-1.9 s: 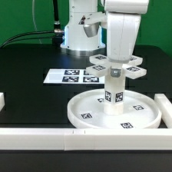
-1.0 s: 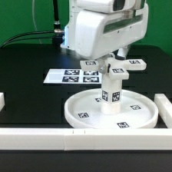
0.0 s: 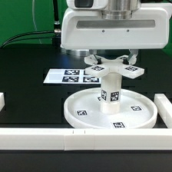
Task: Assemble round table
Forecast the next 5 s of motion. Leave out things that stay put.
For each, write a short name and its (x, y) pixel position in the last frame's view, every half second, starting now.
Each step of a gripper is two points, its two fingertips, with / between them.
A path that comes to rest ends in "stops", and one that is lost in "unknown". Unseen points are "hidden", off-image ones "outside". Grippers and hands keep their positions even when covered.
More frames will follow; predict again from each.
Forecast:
white cross-shaped table base: (112, 66) (113, 66) (115, 67) (116, 67) (116, 68) stops
white cylindrical table leg: (111, 90) (112, 90) (114, 90) (115, 91) stops
white round tabletop: (110, 109) (111, 109) (113, 110) (114, 110) stops
gripper: (101, 69)/(123, 68) (103, 68)/(123, 71) (106, 67)/(124, 72) (113, 66)/(119, 73) (118, 67)/(116, 74) (121, 57)/(119, 67) (121, 54)/(123, 63) (116, 57)/(138, 62) (110, 59)/(141, 60) (106, 61)/(139, 58) (107, 63)/(132, 56)

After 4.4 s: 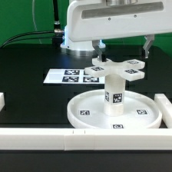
gripper: (107, 61)/(140, 58) (106, 63)/(134, 57) (110, 64)/(127, 56) (113, 66)/(120, 56) (111, 70)/(118, 61) (115, 72)/(120, 62) (114, 72)/(119, 62) (113, 70)/(117, 64) (111, 70)/(119, 64) (104, 68)/(122, 65) (104, 67)/(125, 67)

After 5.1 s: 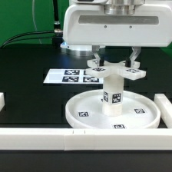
gripper: (104, 67)/(125, 67) (105, 66)/(125, 68) (110, 65)/(125, 69) (113, 65)/(121, 70) (119, 65)/(116, 71) (123, 64)/(115, 73) (125, 52)/(121, 61) (119, 55)/(136, 61) (115, 55)/(144, 58) (111, 58)/(145, 56) (110, 59)/(141, 54)

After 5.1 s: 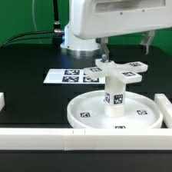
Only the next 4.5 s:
gripper: (111, 59)/(140, 54) (112, 66)/(130, 58) (112, 67)/(122, 58) (112, 71)/(120, 61) (111, 77)/(118, 66) (112, 75)/(117, 68) (108, 74)/(122, 68) (107, 72)/(128, 70) (104, 65)/(134, 64) (105, 54)/(137, 53)

